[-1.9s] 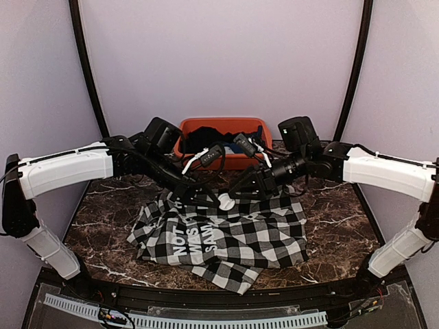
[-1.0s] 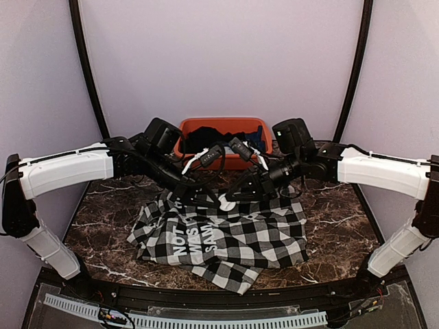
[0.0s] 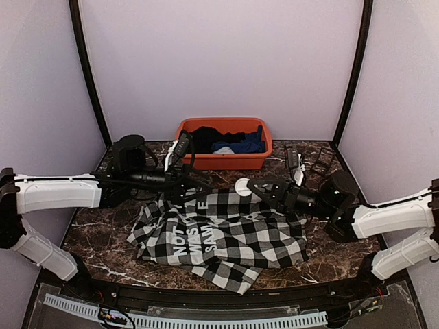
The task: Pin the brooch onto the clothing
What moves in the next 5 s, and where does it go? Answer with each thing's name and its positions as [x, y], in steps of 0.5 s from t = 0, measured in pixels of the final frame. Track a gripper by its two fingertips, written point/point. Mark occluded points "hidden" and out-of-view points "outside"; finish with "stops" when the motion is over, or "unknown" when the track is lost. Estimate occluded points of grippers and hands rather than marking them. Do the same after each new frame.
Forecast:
round white brooch: [244, 187] [245, 188] [243, 190] [242, 192] [242, 192] [244, 188] [244, 188] [242, 190] [229, 200] [219, 213] [217, 217]
left gripper: [212, 180]/[212, 191] [236, 190]/[236, 199] [241, 194]/[240, 198] [243, 197]/[242, 200] [244, 197]/[243, 200] [243, 195]/[243, 197] [243, 195]/[242, 197] [241, 195]/[240, 198] [227, 206]/[225, 209] [214, 217]/[213, 220] [213, 222]/[211, 225]
right gripper: [248, 182]/[248, 186] [250, 184]/[249, 187] [248, 186]/[247, 189] [246, 188]/[245, 191] [247, 187]/[245, 190] [249, 185]/[247, 187] [248, 185]/[247, 188] [253, 176]/[251, 180] [274, 131]/[270, 142] [243, 181]/[240, 194] [228, 198]/[227, 210]

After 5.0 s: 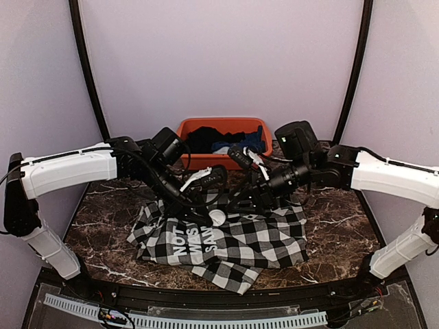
round white brooch: [217, 217] [217, 216] [218, 216] [219, 215] [221, 213] [232, 205] [242, 190] [241, 189] [239, 190] [235, 194] [235, 193]
left gripper: [213, 222]/[211, 225] [213, 221]/[212, 224] [214, 221]/[212, 223] [215, 220]/[213, 222] [214, 216]/[213, 221] [210, 202]/[208, 215] [224, 186]/[223, 194] [229, 184]/[228, 192] [232, 188]/[231, 193] stops
right gripper: [228, 197]/[227, 210] [224, 204]/[225, 216] [221, 205]/[222, 215] [219, 206]/[220, 213] [220, 207]/[221, 211] [233, 200]/[233, 203] [246, 185]/[245, 188] [245, 185]/[244, 187] [243, 185]/[242, 187] [238, 188]/[237, 192] [239, 188]/[237, 191]

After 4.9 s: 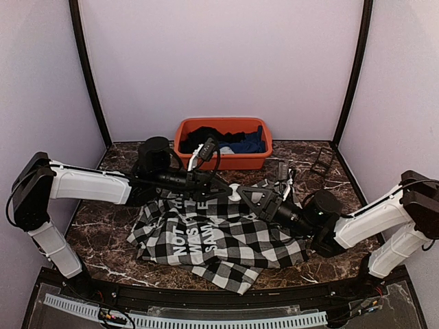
round white brooch: [235, 193] [235, 193] [235, 193] [236, 195] [236, 201] [235, 205] [234, 209] [234, 210] [233, 209] [233, 208] [247, 194]
left gripper: [233, 191]/[232, 193] [233, 191]/[233, 193] [234, 191]/[233, 193] [234, 193]/[233, 195] [234, 199]/[233, 201] [234, 201]/[233, 204] [233, 205]/[232, 207] [233, 206]/[232, 209] [232, 205]/[231, 208] [232, 204]/[231, 207] [236, 197]/[235, 200]
right gripper: [239, 188]/[237, 191] [239, 188]/[237, 191] [240, 188]/[238, 191] [244, 182]/[242, 185] [253, 166]/[250, 172] [237, 189]/[237, 194] [235, 198]/[235, 204] [235, 201]/[235, 206] [236, 204]/[236, 207] [235, 204]/[235, 207] [250, 192]/[249, 196]

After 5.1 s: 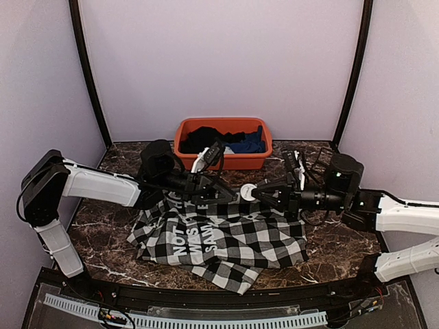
round white brooch: [249, 192] [243, 194] [241, 193] [240, 192] [238, 189] [236, 190] [233, 195] [229, 199] [227, 199] [227, 190] [232, 190]
left gripper: [237, 196]/[236, 199] [234, 194]/[234, 198] [235, 194]/[234, 197] [236, 193]/[235, 197] [235, 192]/[234, 195] [233, 193]/[232, 196] [230, 197]/[230, 200] [227, 201]/[227, 204] [226, 202]/[225, 204] [227, 194]/[226, 197] [227, 188]/[226, 191]
right gripper: [252, 191]/[252, 194] [246, 192]/[246, 196] [244, 192]/[244, 196] [242, 190]/[242, 194] [241, 188]/[240, 192] [239, 189]/[238, 193] [235, 194]/[234, 197] [231, 199]/[230, 201] [229, 198]/[228, 200] [229, 190]/[228, 194] [233, 189]/[232, 193]

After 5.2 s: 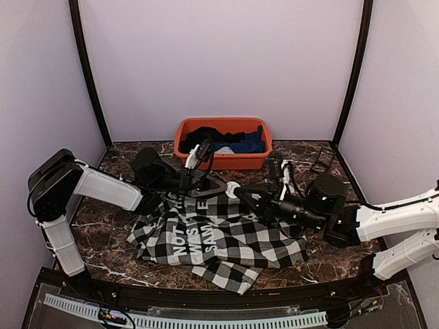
round white brooch: [233, 190] [230, 186] [230, 185] [228, 182] [227, 182] [230, 184] [247, 178] [268, 174] [282, 185] [279, 187] [276, 188]
left gripper: [227, 186]/[226, 189] [228, 185]/[227, 188] [228, 186]/[228, 188] [226, 183]/[225, 186] [225, 183]/[224, 186] [226, 183]/[225, 186] [221, 173]/[221, 175] [218, 167]/[217, 170] [231, 190]/[225, 192] [247, 191]/[233, 194] [252, 194]/[238, 198]
right gripper: [235, 189]/[234, 193] [233, 186]/[232, 189] [232, 185]/[231, 188] [229, 181]/[228, 185] [227, 182]/[227, 185] [230, 184]/[230, 187] [248, 177]/[247, 181] [269, 171]/[268, 175] [282, 182]/[282, 185] [280, 184]/[280, 187] [277, 185]/[277, 188]

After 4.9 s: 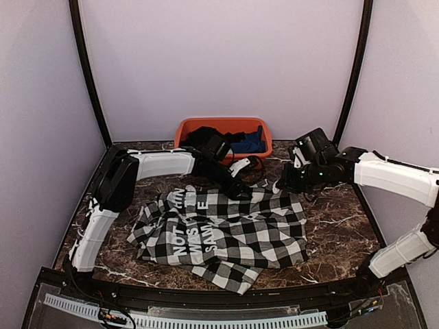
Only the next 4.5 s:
round white brooch: [276, 187] [274, 191] [269, 192] [270, 195] [268, 198] [267, 199] [265, 200] [264, 201] [264, 203] [262, 206]
left gripper: [252, 195]/[237, 199] [254, 191]/[238, 193] [254, 191]/[238, 192] [255, 194]/[242, 196] [258, 198]/[246, 200] [258, 200]/[247, 202] [259, 201]/[249, 203] stops
right gripper: [277, 184]/[277, 187] [274, 188]/[275, 191] [269, 189]/[271, 192] [270, 191]/[271, 194] [268, 195]/[270, 197] [267, 196]/[269, 198] [265, 196]/[267, 199] [264, 196]/[266, 199] [263, 198]/[265, 201] [261, 202]/[263, 204]

